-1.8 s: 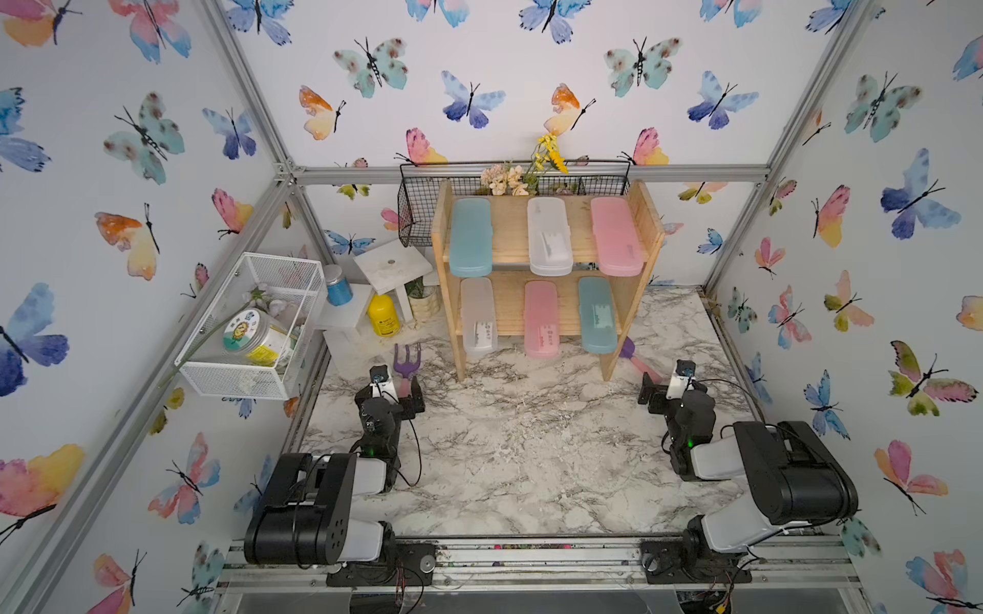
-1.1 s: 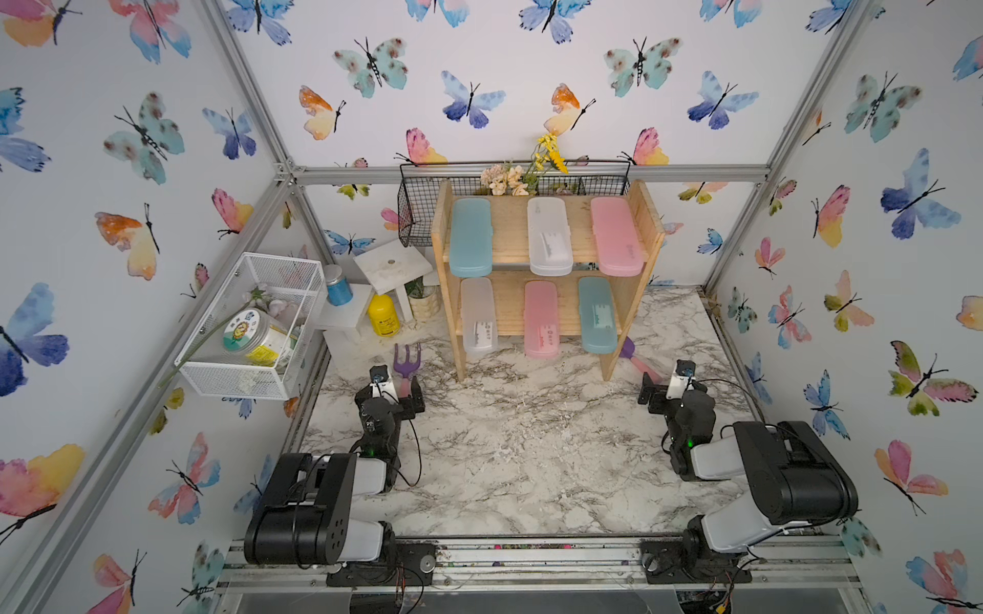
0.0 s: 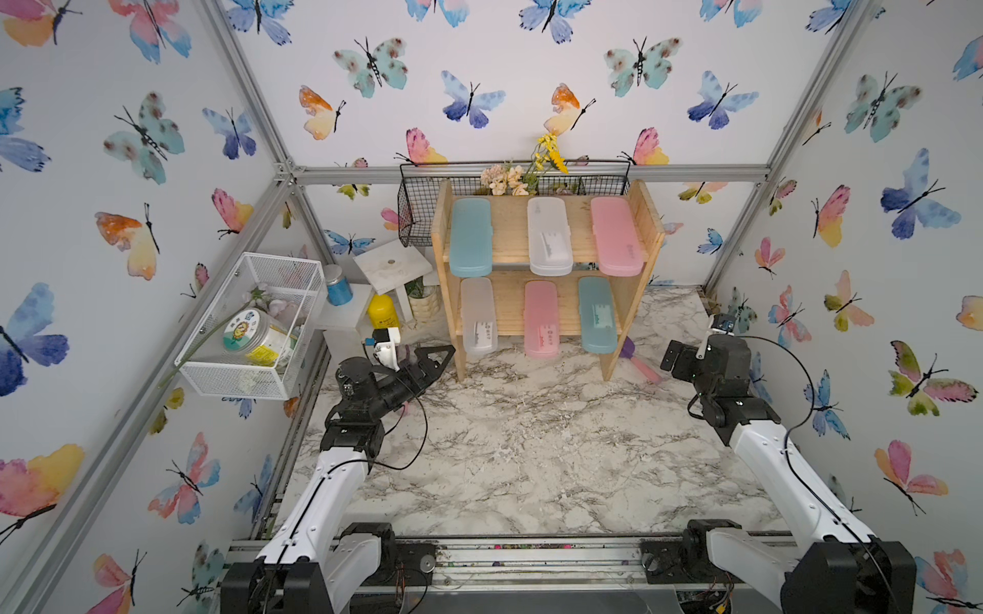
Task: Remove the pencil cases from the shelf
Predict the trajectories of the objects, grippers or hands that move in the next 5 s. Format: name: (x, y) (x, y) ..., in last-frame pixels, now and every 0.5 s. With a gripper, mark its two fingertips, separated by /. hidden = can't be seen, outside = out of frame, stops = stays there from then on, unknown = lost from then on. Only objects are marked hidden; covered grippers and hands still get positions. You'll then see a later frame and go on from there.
translucent white pencil case: (478, 318) (478, 318) (479, 315) (483, 316) (492, 333) (501, 349) (508, 362) (508, 362) (557, 375) (613, 439) (624, 430)
robot's left gripper: (440, 363)/(454, 348) (467, 355)/(475, 340) (472, 345)/(474, 339) (475, 348)/(477, 345) (468, 397)/(473, 397) (493, 420)/(499, 423) (493, 414)/(499, 417) (492, 414)/(498, 417) (463, 402)/(498, 411) (449, 397)/(488, 399) (450, 392)/(486, 388)
robot's right gripper: (671, 344)/(715, 356) (667, 348)/(709, 359) (665, 346)/(706, 357) (664, 342)/(705, 353) (622, 354)/(658, 358) (516, 400)/(548, 390) (491, 383)/(527, 376) (487, 381)/(517, 374) (535, 395)/(567, 386) (591, 453)/(627, 448) (608, 436)/(642, 436)

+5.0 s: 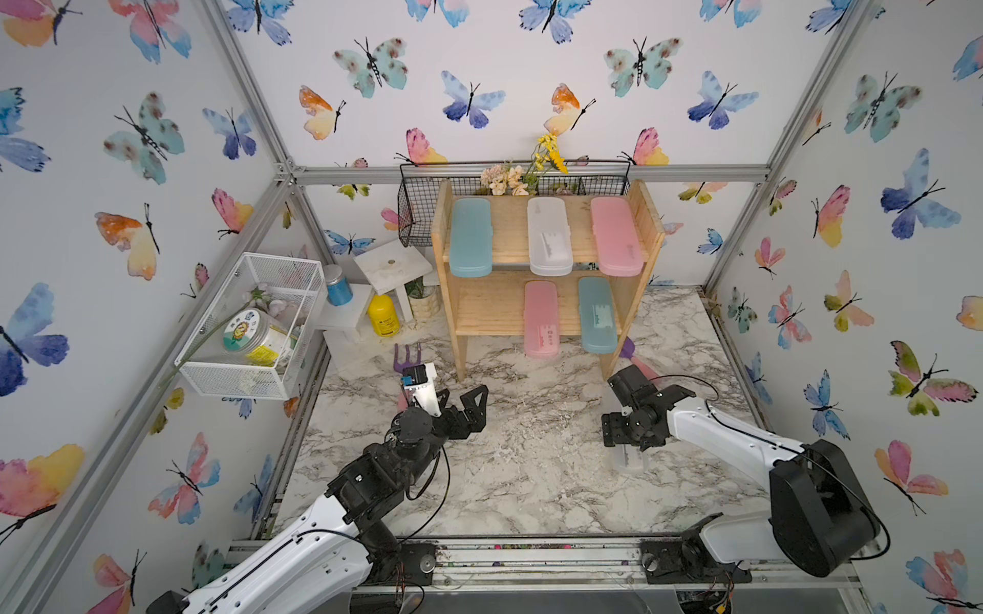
pink pencil case: (541, 318) (541, 318) (541, 318) (542, 318) (545, 319) (545, 319) (549, 316) (528, 327) (511, 346) (503, 357) (503, 360)
robot's left gripper: (450, 392)/(486, 388) (464, 378)/(494, 373) (497, 378)/(520, 371) (527, 359)/(537, 347) (535, 351)/(540, 345) (535, 350)/(541, 342) (539, 340)/(540, 339) (523, 360)/(526, 359) (499, 399)/(504, 402) stops
robot's right gripper: (608, 436)/(642, 436) (613, 434)/(650, 435) (617, 401)/(658, 405) (620, 389)/(661, 394) (618, 388)/(660, 392) (618, 388)/(660, 392) (617, 388)/(658, 392) (609, 373)/(648, 376) (516, 395)/(549, 383) (485, 376)/(521, 365) (480, 375)/(511, 365)

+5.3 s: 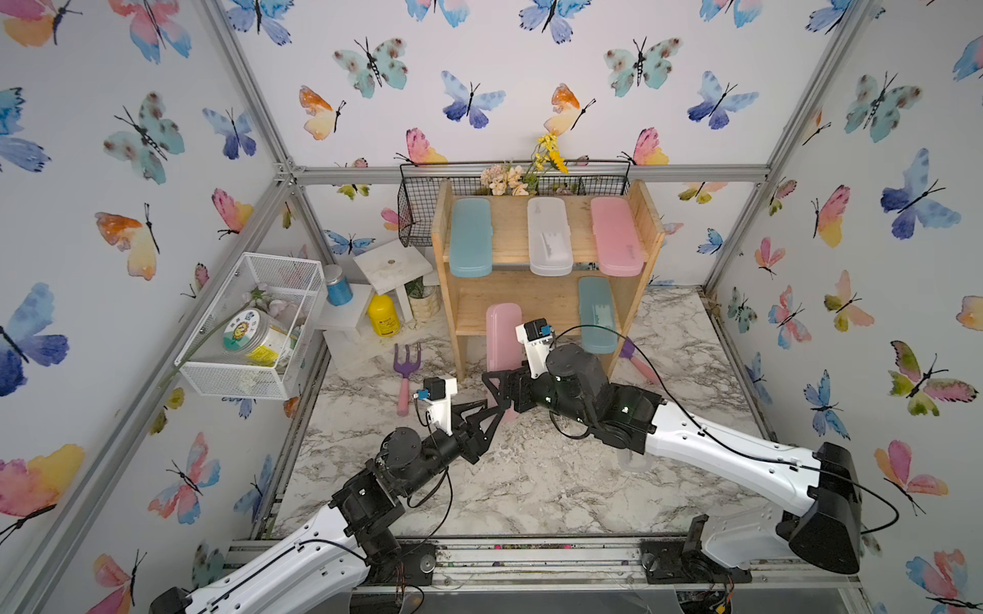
pink pencil case: (504, 361) (571, 421) (599, 443) (597, 433) stops
robot's left gripper: (490, 402)/(503, 408) (459, 389)/(493, 395) (456, 395)/(492, 400) (458, 397)/(493, 402) (458, 398)/(493, 402) (458, 398)/(493, 403) (459, 399)/(494, 403) (459, 399)/(495, 401) (526, 368)/(553, 366) (577, 355)/(593, 343) (587, 355)/(597, 342)
robot's right gripper: (484, 376)/(514, 366) (552, 434)/(585, 426) (586, 447)/(619, 445) (578, 438)/(609, 434) (574, 435)/(609, 431) (585, 414)/(596, 413) (585, 428)/(586, 428) (586, 429)/(590, 429) (590, 386)/(630, 383) (606, 365)/(650, 366) (615, 362)/(662, 364)

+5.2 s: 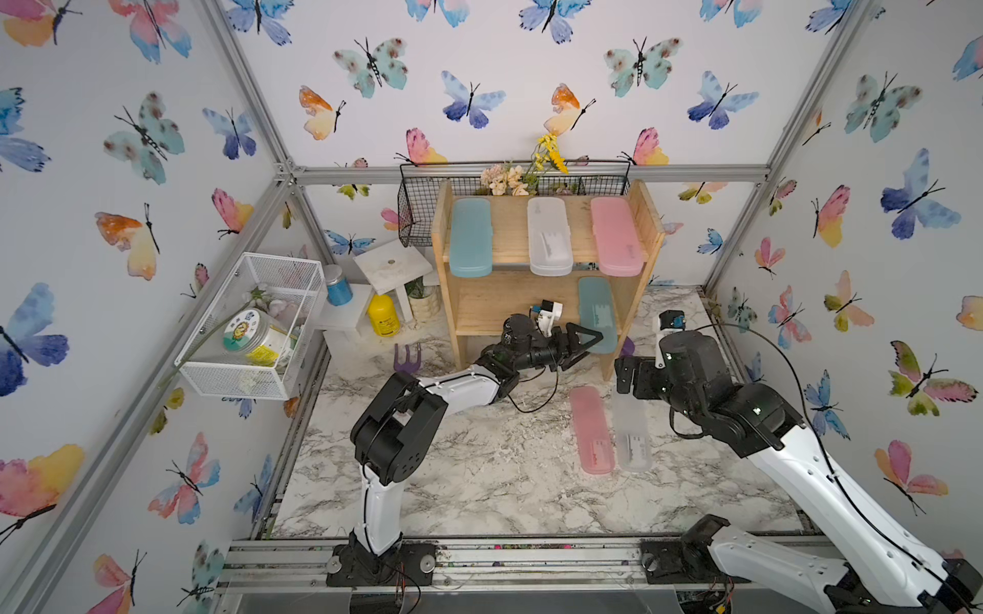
teal pencil case: (596, 315) (592, 315) (584, 317) (568, 339) (542, 371) (523, 373) (516, 374) (520, 403) (527, 425) stops
robot's left gripper: (591, 346)/(600, 334) (594, 341)/(597, 337) (578, 359)/(581, 356) (570, 377)/(575, 377) (535, 414)/(543, 416) (520, 414)/(528, 416) (514, 414)/(521, 415) (510, 414)/(529, 419) (493, 411)/(529, 418) (498, 422)/(538, 422) (508, 425)/(545, 424)
robot's right gripper: (617, 362)/(664, 363) (618, 362)/(665, 363) (613, 357)/(659, 358) (613, 361)/(658, 362) (552, 381)/(588, 378) (515, 383)/(548, 377) (506, 382)/(534, 377) (508, 383)/(525, 379) (528, 393)/(551, 388) (562, 392)/(602, 389) (578, 394)/(617, 393)

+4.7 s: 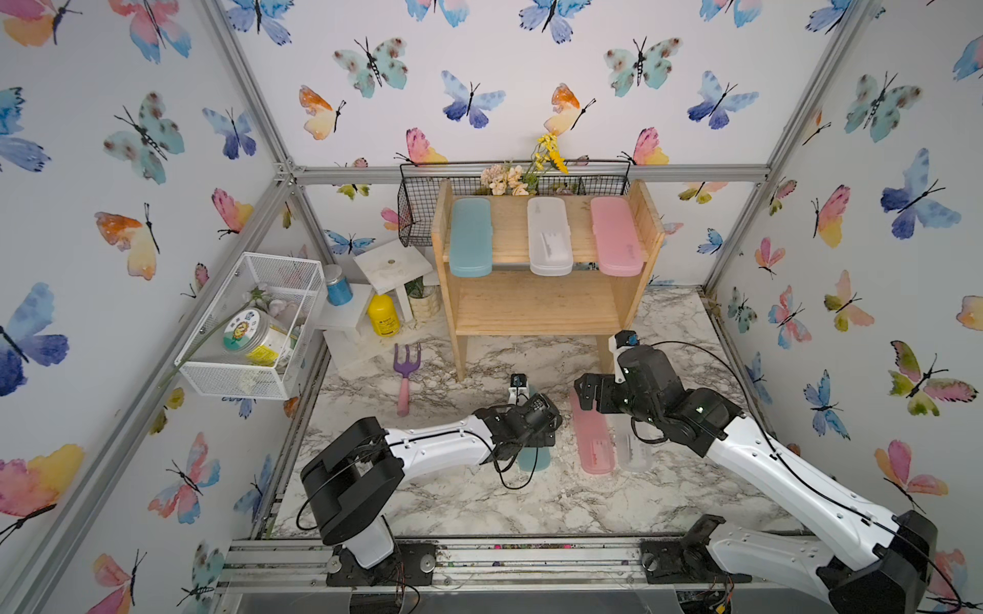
robot's left gripper: (508, 424)/(547, 423) (511, 429)/(548, 428) (513, 429)/(549, 429) (515, 429)/(543, 429) (508, 435)/(538, 436) (521, 419)/(534, 423) (523, 421)/(524, 431) (527, 419)/(523, 428) (532, 424)/(527, 434) stops
robot's right gripper: (575, 385)/(615, 385) (578, 395)/(617, 394) (576, 403)/(615, 401) (576, 404)/(614, 403) (573, 404)/(610, 402) (552, 405)/(566, 389) (548, 406)/(552, 388) (532, 411)/(530, 393) (512, 423)/(502, 403) stops

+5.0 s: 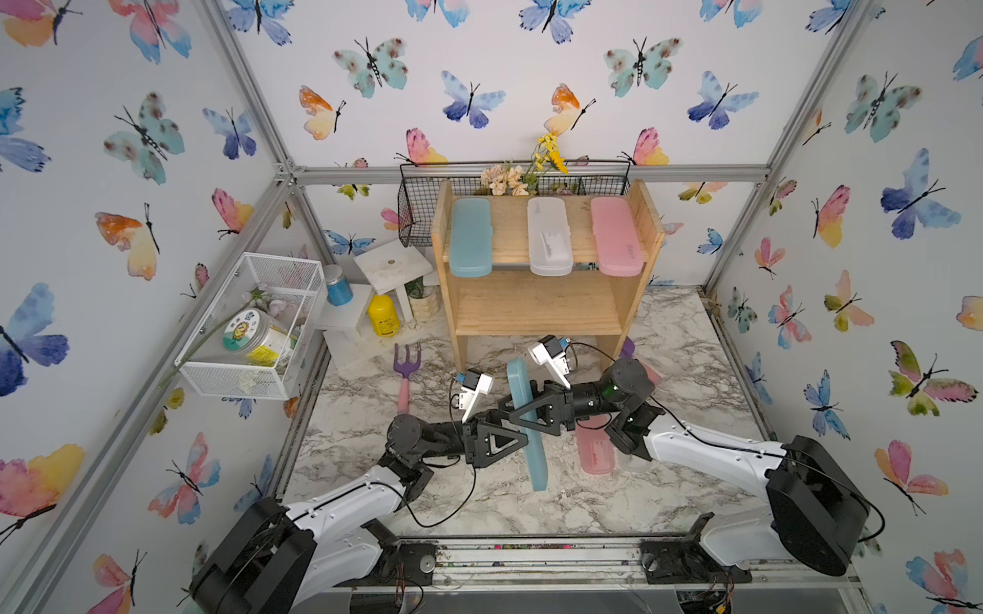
teal pencil case: (528, 424) (528, 407) (538, 399) (540, 399) (536, 405) (536, 407) (536, 407) (527, 413) stops
robot's left gripper: (532, 426)/(527, 439) (499, 404)/(514, 411) (498, 419)/(519, 422) (509, 418)/(526, 423) (519, 419)/(536, 424) (521, 419)/(532, 421) (526, 420)/(530, 421) (519, 428)/(523, 428) (516, 434)/(520, 434) (517, 433)/(521, 433) (509, 436)/(528, 436)
robot's right gripper: (510, 421)/(499, 409) (503, 399)/(507, 390) (509, 377)/(529, 374) (514, 388)/(538, 386) (507, 394)/(532, 391) (507, 395)/(532, 392) (507, 395)/(532, 393) (507, 394)/(540, 391) (512, 407)/(545, 404) (502, 420)/(536, 415) (504, 418)/(532, 415)

